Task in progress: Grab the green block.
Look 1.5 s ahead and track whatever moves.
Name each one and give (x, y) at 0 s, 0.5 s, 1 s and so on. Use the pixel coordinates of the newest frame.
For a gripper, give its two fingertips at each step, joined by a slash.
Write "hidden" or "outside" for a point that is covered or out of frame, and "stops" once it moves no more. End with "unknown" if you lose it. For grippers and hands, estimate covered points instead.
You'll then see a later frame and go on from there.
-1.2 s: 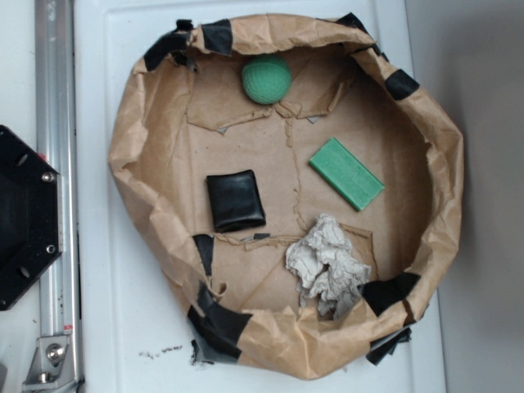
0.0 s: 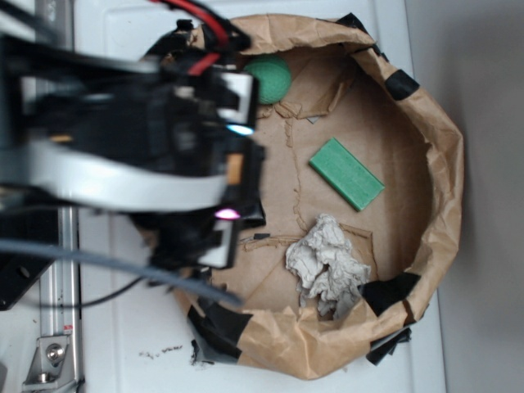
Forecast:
crumpled white paper: (327, 265) (332, 266) (336, 264) (342, 259)
robot gripper: (239, 98)/(219, 246) (300, 116)/(279, 242) (342, 129)/(319, 235) (355, 133)/(330, 225)

